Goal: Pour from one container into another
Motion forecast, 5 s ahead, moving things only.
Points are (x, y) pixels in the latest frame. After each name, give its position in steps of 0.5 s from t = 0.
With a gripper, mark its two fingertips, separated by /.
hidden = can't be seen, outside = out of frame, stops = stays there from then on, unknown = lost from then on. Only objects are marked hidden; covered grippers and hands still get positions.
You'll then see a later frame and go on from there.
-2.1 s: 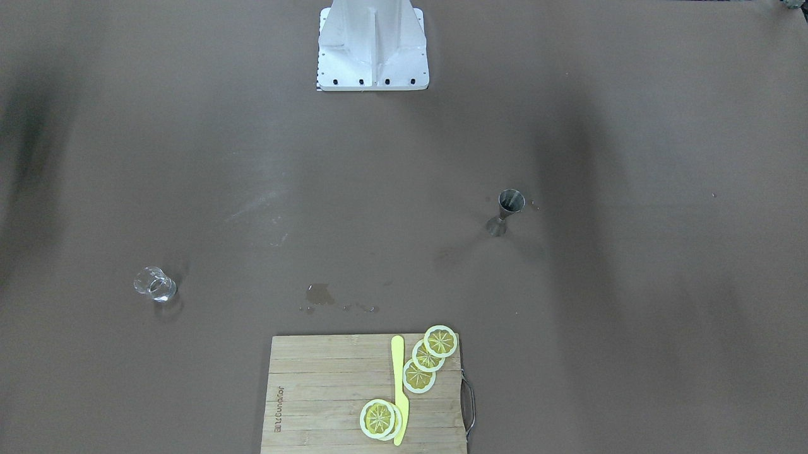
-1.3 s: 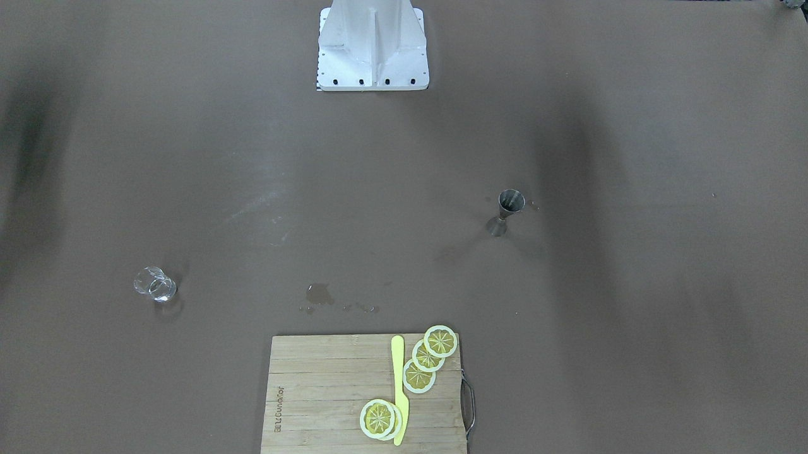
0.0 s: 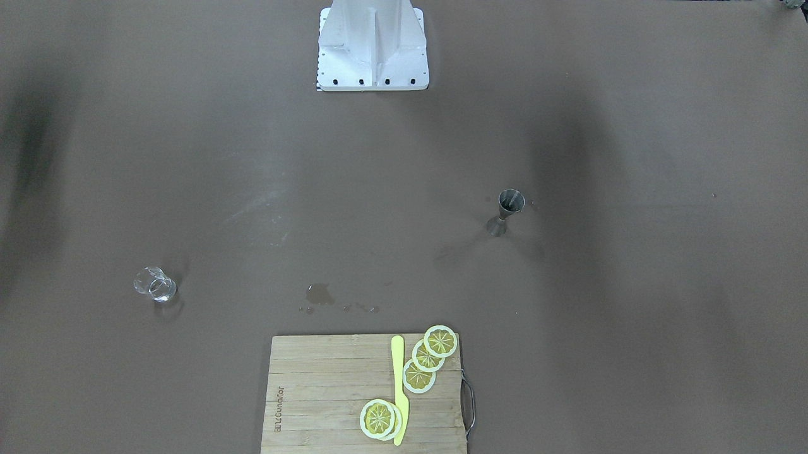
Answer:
robot's left gripper: outside outside outside outside outside outside outside/(772, 163) (774, 172)/(723, 170) (719, 170)/(669, 169) (674, 167)/(624, 167) (625, 158)/(575, 159)
robot's right gripper: outside outside outside outside outside outside outside outside outside (50, 291)/(12, 341) (66, 283)/(35, 333)

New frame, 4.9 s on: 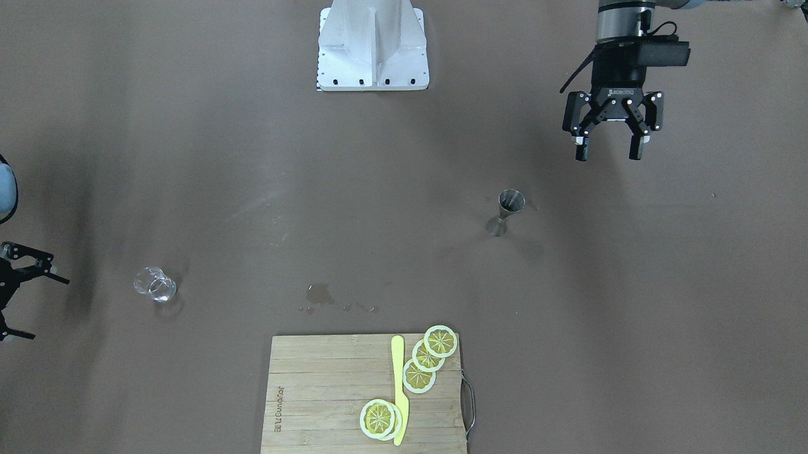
robot's left gripper: (635, 161)/(585, 162) (587, 161)/(539, 162) (553, 171)/(508, 171) (534, 176)/(490, 174) (518, 183)/(476, 180) (515, 187)/(474, 185) (521, 193)/(479, 192) (526, 204)/(484, 204) (526, 214)/(485, 214) stops
robot's right gripper: (65, 284)/(33, 334) (82, 283)/(52, 332) (104, 278)/(74, 326) (112, 269)/(84, 316) (113, 261)/(86, 309) (114, 262)/(87, 309) (111, 258)/(84, 305) (136, 253)/(109, 297) (154, 251)/(127, 294) (150, 259)/(121, 302) (155, 264)/(125, 307)

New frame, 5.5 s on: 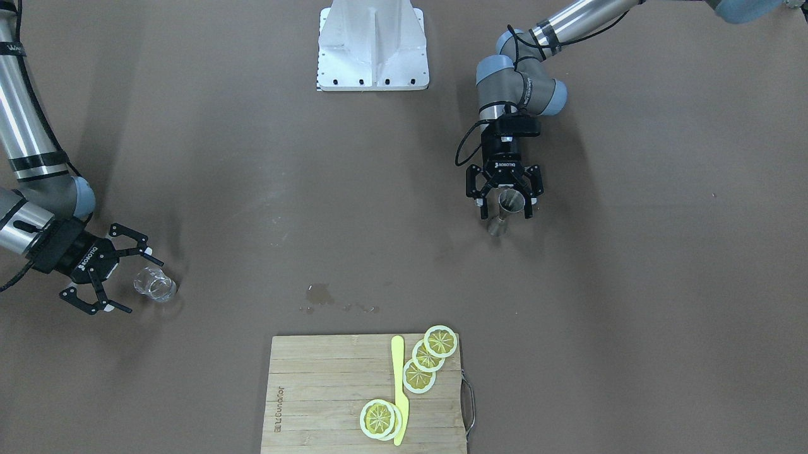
metal jigger: (505, 213) (505, 213) (505, 213) (505, 213) (505, 213) (505, 213) (505, 213) (505, 212) (505, 212) (494, 212) (481, 213)
robot's left gripper: (528, 219)/(487, 219) (528, 220)/(487, 221) (527, 221)/(488, 222) (522, 223)/(493, 224) (516, 223)/(487, 224) (516, 225)/(487, 226) (518, 225)/(489, 225) (514, 227)/(495, 227) (509, 227)/(499, 228) (505, 226)/(495, 227) (487, 226)/(476, 226)
robot's right gripper: (162, 267)/(133, 309) (166, 264)/(138, 307) (165, 261)/(138, 304) (166, 259)/(140, 302) (162, 263)/(136, 306) (161, 267)/(135, 310) (163, 269)/(138, 313) (166, 270)/(141, 313) (165, 272)/(142, 313) (167, 276)/(147, 312) (167, 284)/(153, 307)

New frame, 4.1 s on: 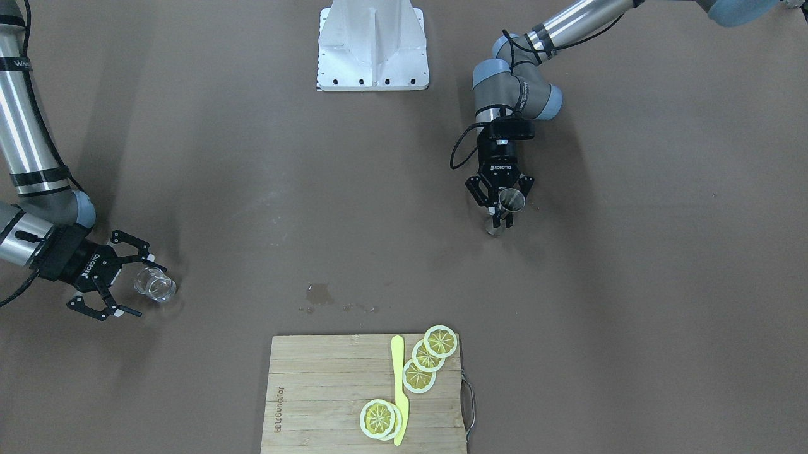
metal jigger: (505, 212) (492, 212) (479, 213) (453, 229) (411, 240) (363, 244) (332, 247) (315, 250) (300, 254) stops
small clear glass cup: (155, 284) (154, 288) (153, 292) (139, 294) (137, 289) (145, 280) (153, 249) (157, 242) (161, 240) (170, 244) (179, 248)
robot's left gripper: (509, 227)/(499, 228) (504, 226)/(494, 226) (484, 228)/(474, 228) (462, 251)/(451, 251) (416, 263)/(404, 262) (372, 268)/(360, 267) (345, 270)/(333, 270) (328, 274)/(316, 274) (317, 277)/(305, 277) stops
robot's right gripper: (166, 273)/(142, 313) (167, 277)/(147, 312) (167, 284)/(153, 308) (156, 286)/(141, 311) (150, 284)/(135, 311) (163, 271)/(148, 299) (169, 239)/(155, 269) (187, 219)/(173, 249) (182, 228)/(168, 260) (186, 234)/(172, 267) (200, 237)/(186, 272)

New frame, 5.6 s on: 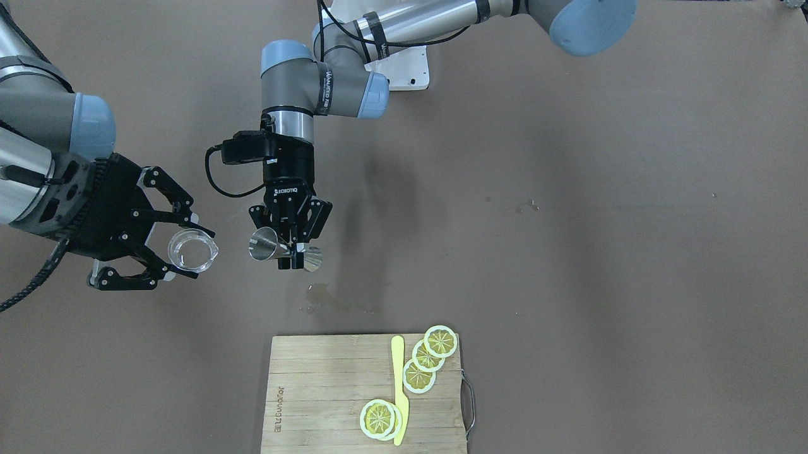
small clear glass cup: (192, 251) (189, 246) (187, 241) (180, 239) (174, 237) (178, 234) (185, 231) (189, 230) (194, 230) stops
robot's right gripper: (213, 240)/(198, 275) (218, 232)/(204, 266) (205, 232)/(191, 266) (193, 236)/(180, 270) (190, 231)/(178, 265) (190, 224)/(178, 257) (198, 222)/(186, 256) (201, 223)/(190, 257) (207, 223)/(196, 256) stops

